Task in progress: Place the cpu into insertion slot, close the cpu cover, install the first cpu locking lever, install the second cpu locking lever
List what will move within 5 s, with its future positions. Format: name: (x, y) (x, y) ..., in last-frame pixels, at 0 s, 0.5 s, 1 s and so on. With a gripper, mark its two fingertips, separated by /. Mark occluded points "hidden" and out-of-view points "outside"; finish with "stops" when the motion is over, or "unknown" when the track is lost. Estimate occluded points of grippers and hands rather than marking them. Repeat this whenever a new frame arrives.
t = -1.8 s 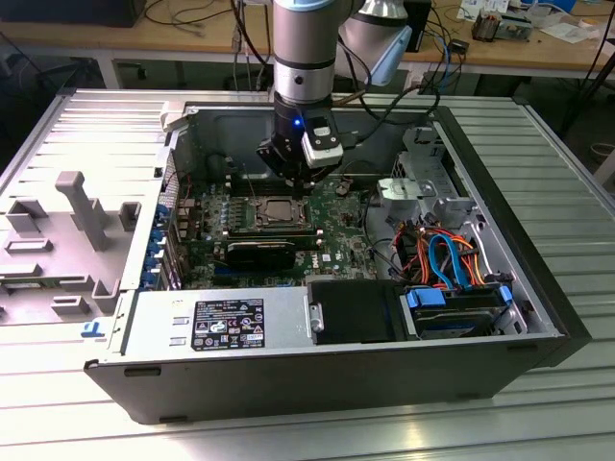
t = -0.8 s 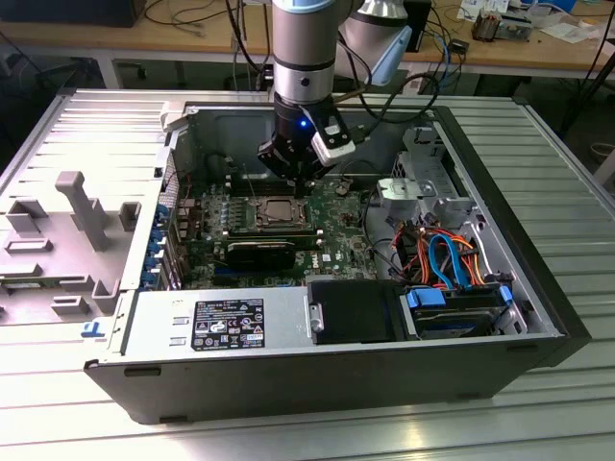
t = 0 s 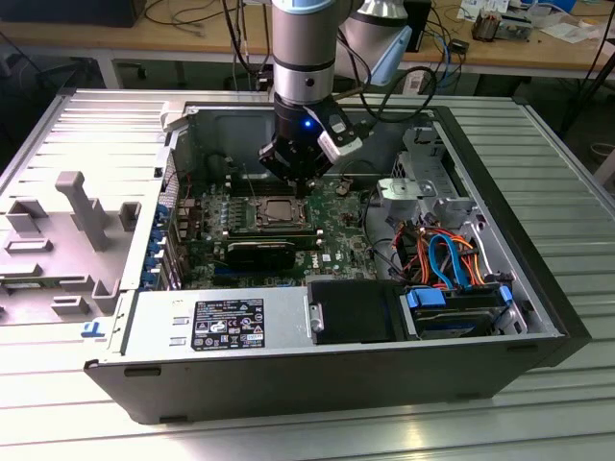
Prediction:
gripper: (300, 194)/(299, 194) (295, 195)/(294, 195) (295, 195)/(294, 195) (295, 193)/(294, 193) (294, 191)/(294, 191) (289, 191)/(289, 191) (280, 192)/(279, 192) (273, 192)/(272, 192) (268, 192)/(268, 192) (261, 192)/(261, 192) (252, 192)/(252, 192)

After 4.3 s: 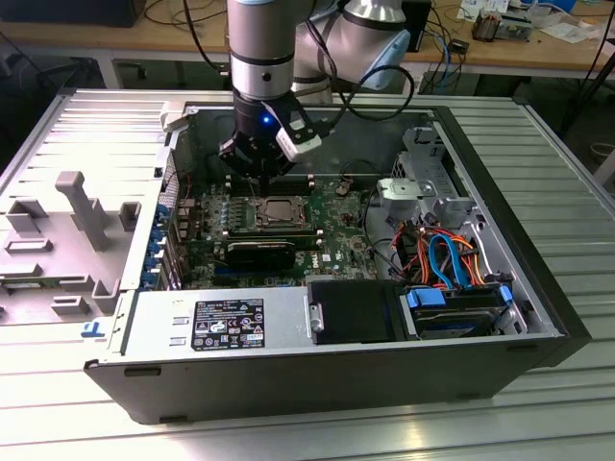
gripper: (265, 192)/(264, 192) (255, 192)/(255, 192) (246, 190)/(246, 190) (240, 188)/(240, 188) (239, 182)/(238, 182) (239, 178)/(238, 178) (239, 173)/(238, 173) (241, 173)/(240, 173) stops

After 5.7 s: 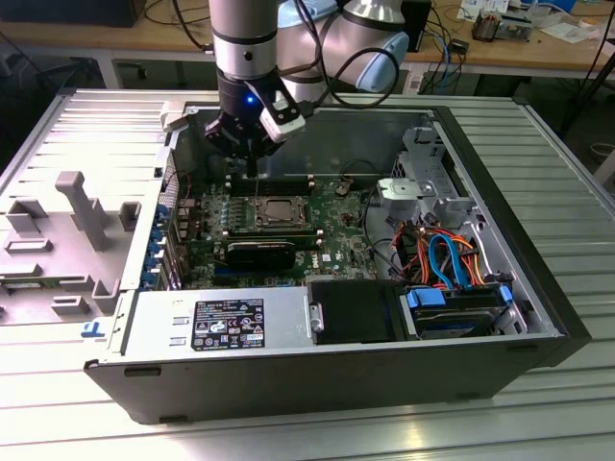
metal CPU locking lever: (258, 181) (269, 185) (273, 187) (273, 187) (273, 187) (273, 187) (273, 187) (273, 187) (274, 189) (276, 192) (277, 194)
gripper: (251, 173)/(251, 173) (254, 174)/(254, 174) (259, 178)/(259, 178) (261, 181)/(261, 181) (264, 184)/(264, 184) (265, 186)/(264, 186) (265, 186)/(264, 186) (265, 187)/(264, 187) (267, 188)/(266, 188) (272, 189)/(272, 189) (277, 189)/(277, 190)

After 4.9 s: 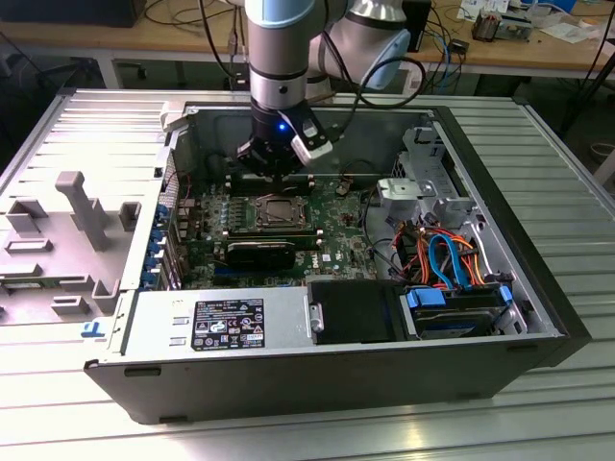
gripper: (276, 189)/(276, 189) (282, 190)/(282, 190) (285, 190)/(285, 190) (285, 188)/(285, 188) (285, 189)/(285, 189) (287, 189)/(287, 189) (288, 190)/(288, 190) (288, 188)/(287, 188) (288, 182)/(287, 182) stops

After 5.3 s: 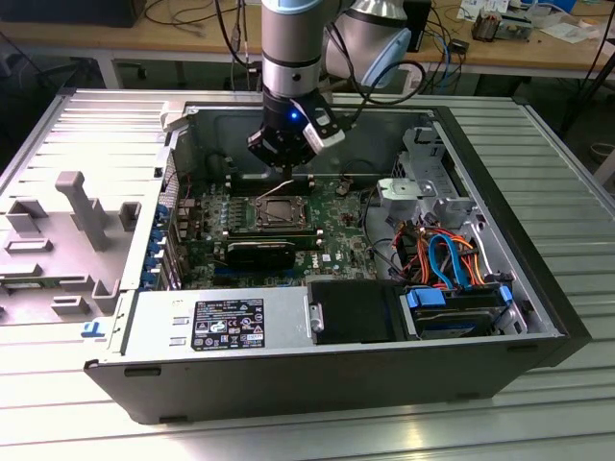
gripper: (286, 180)/(286, 180) (284, 178)/(284, 178) (278, 177)/(277, 177) (268, 177)/(268, 177) (267, 183)/(267, 183) (267, 185)/(267, 185) (267, 186)/(267, 186) (267, 187)/(267, 187) (268, 189)/(267, 189) (272, 190)/(271, 190) (274, 191)/(274, 191)

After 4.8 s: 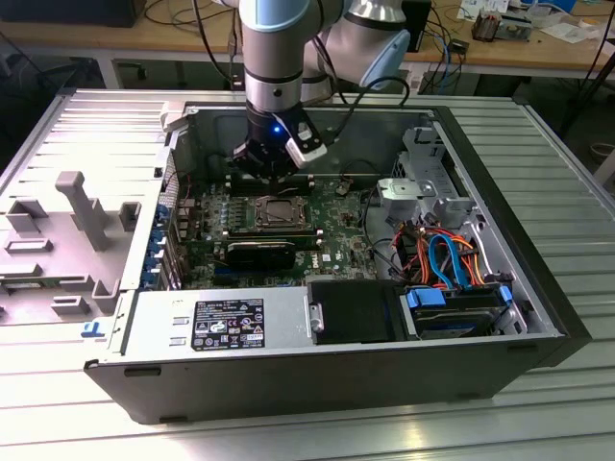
gripper: (273, 191)/(273, 191) (275, 192)/(275, 192) (277, 194)/(277, 194) (279, 195)/(279, 195) (282, 196)/(282, 196) (284, 195)/(284, 195) (284, 190)/(284, 190) (285, 192)/(285, 192) (285, 196)/(285, 196) (286, 199)/(285, 199) (286, 202)/(286, 203)

